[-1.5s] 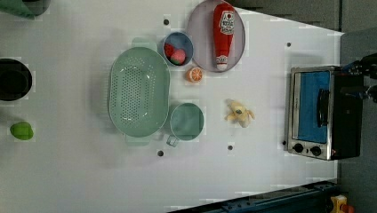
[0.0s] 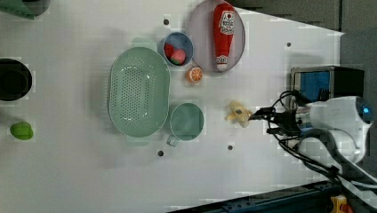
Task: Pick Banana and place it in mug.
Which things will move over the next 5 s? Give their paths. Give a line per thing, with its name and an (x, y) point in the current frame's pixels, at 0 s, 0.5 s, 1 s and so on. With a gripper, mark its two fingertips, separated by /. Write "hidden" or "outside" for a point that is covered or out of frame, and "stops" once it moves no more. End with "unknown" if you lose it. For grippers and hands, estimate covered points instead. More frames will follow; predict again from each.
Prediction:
peeled yellow toy banana: (240, 114) (239, 114) (237, 116) (239, 119) (251, 124) (297, 124) (302, 125) (245, 127) (197, 128) (192, 125) (188, 122)
black robot gripper: (249, 117)/(249, 120) (240, 110)/(239, 113) (232, 110)/(232, 113) (232, 114)/(232, 117) (245, 117)/(244, 121) (290, 116)/(289, 120) (295, 116)/(294, 121) (240, 118)/(238, 122) (198, 118)/(197, 123) (227, 107)/(230, 121) (256, 97)/(264, 119)

